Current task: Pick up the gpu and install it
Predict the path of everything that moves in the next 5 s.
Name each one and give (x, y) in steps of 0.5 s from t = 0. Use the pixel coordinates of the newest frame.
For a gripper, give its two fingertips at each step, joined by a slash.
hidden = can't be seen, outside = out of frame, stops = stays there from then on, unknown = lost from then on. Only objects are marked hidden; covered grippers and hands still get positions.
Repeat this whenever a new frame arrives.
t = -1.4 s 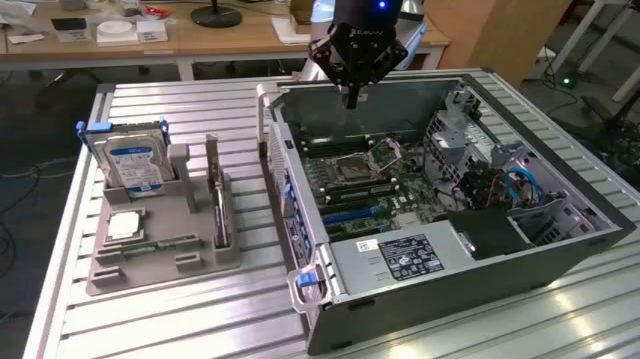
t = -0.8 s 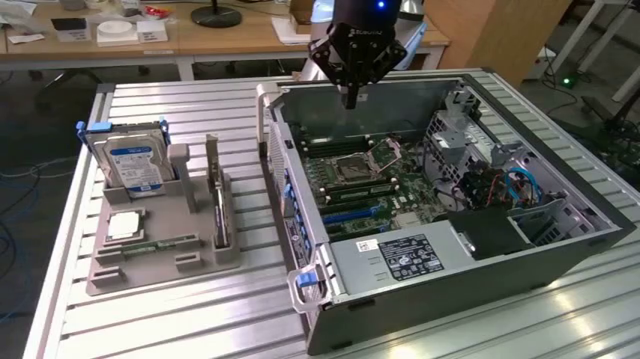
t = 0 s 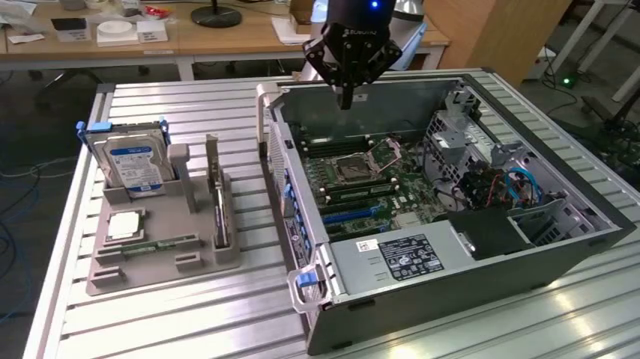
gripper: (342, 107)/(342, 107) (338, 108)/(338, 108) (335, 108)/(335, 108) (332, 108)/(332, 108) (328, 108)/(328, 108) (325, 109)/(325, 109) (321, 109)/(321, 109) (318, 109)/(318, 109) (315, 109)/(315, 109) (312, 110)/(312, 110) (310, 110)/(310, 110)

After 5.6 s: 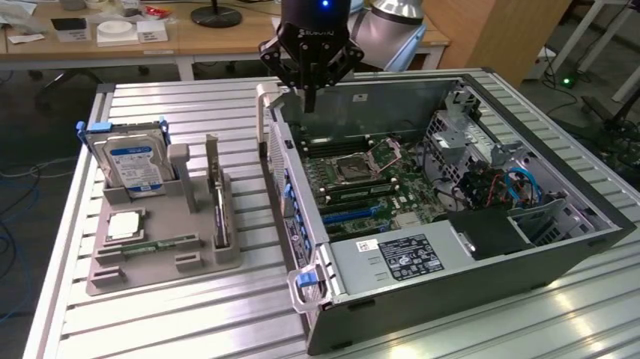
gripper: (307, 110)/(307, 110) (304, 110)/(304, 110) (300, 111)/(300, 111) (296, 111)/(296, 111) (292, 111)/(292, 111) (288, 112)/(288, 112) (284, 112)/(284, 112) (281, 112)/(281, 112) (278, 112)/(278, 112) (275, 113)/(275, 113) (272, 113)/(272, 113)

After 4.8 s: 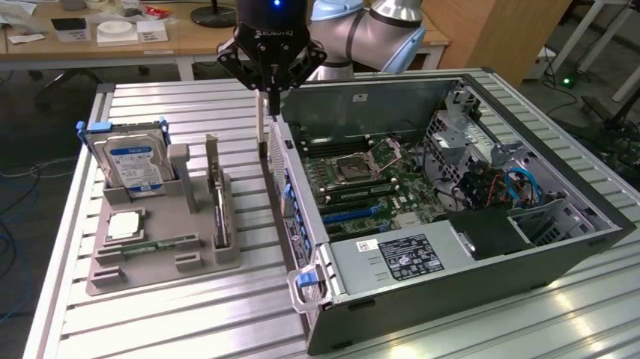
gripper: (273, 113)/(273, 113) (270, 113)/(270, 113) (267, 113)/(267, 113) (264, 114)/(264, 114) (260, 114)/(260, 114) (256, 114)/(256, 114) (252, 115)/(252, 115) (248, 115)/(248, 115) (244, 115)/(244, 115) (240, 116)/(240, 116) (235, 116)/(235, 116)

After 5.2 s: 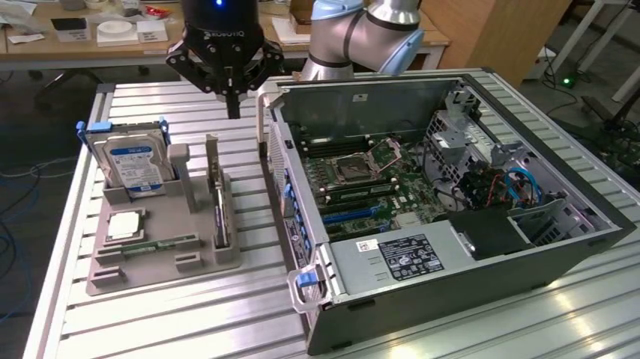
gripper: (234, 116)/(234, 116) (230, 117)/(230, 117) (226, 117)/(226, 117) (223, 117)/(222, 117) (220, 117)/(220, 117) (217, 118)/(216, 118) (213, 118)/(213, 118) (208, 118)/(208, 118) (203, 119)/(203, 119) (197, 119)/(197, 119) (195, 119)/(194, 120)

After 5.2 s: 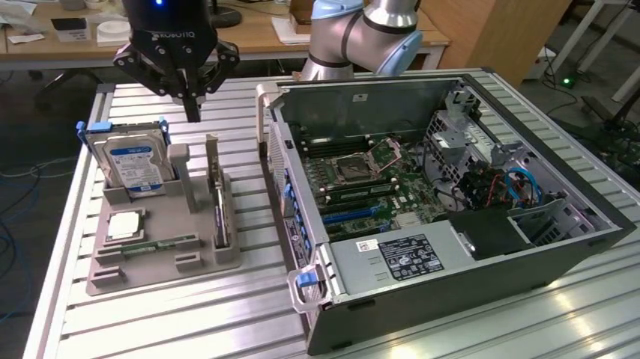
gripper: (195, 120)/(194, 120) (194, 119)/(194, 120) (194, 119)/(194, 120) (197, 119)/(192, 120) (206, 119)/(183, 120) (213, 117)/(175, 119) (214, 117)/(173, 119) (214, 120)/(174, 123) (215, 124)/(175, 128) (216, 126)/(176, 130) (225, 128)/(186, 131)

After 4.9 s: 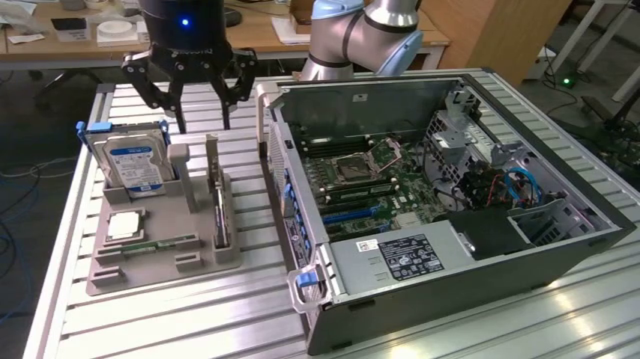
gripper: (221, 126)/(182, 130) (223, 132)/(184, 136) (222, 136)/(183, 140) (222, 136)/(183, 140) (222, 136)/(183, 140) (222, 138)/(184, 142) (223, 143)/(185, 147) (224, 146)/(185, 150) stops

